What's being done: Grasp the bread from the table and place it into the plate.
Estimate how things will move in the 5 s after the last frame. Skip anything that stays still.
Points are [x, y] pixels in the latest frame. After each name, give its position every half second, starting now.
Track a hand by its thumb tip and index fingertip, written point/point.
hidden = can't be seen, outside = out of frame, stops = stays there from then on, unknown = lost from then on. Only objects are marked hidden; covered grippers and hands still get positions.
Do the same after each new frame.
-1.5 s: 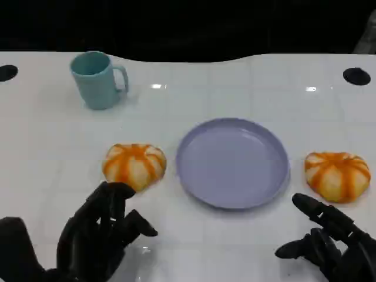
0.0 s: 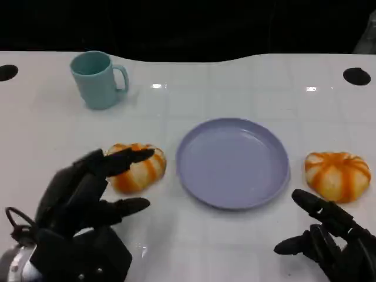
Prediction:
orange-striped bread roll: [135, 167] [135, 167] [135, 167] [135, 167] [135, 164] [134, 136] [183, 99] [237, 120] [242, 139] [239, 134] [234, 124]
left robot hand: [149, 203]/[154, 152] [135, 201]/[155, 136] [129, 191]/[150, 135] [130, 182]/[142, 145] [130, 178]/[140, 145] [135, 149]/[136, 122] [180, 119]/[186, 86] [227, 139]/[241, 106] [232, 155]/[246, 125] [230, 151]/[243, 126] [220, 140]/[238, 113]

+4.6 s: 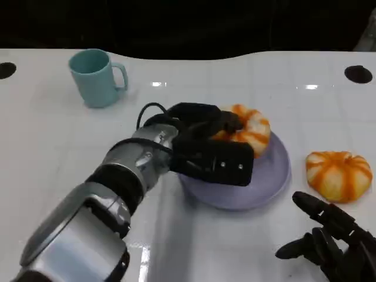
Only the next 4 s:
orange-striped bread roll: [239, 132] [233, 127] [226, 143] [218, 158] [218, 166] stops
left robot hand: [229, 149]/[242, 125] [220, 143]/[237, 116] [214, 158]/[229, 126] [209, 164]/[223, 129] [213, 160]/[225, 131] [225, 152]/[237, 126] [210, 136]/[221, 99] [179, 165]/[165, 128] [161, 213]/[135, 174]

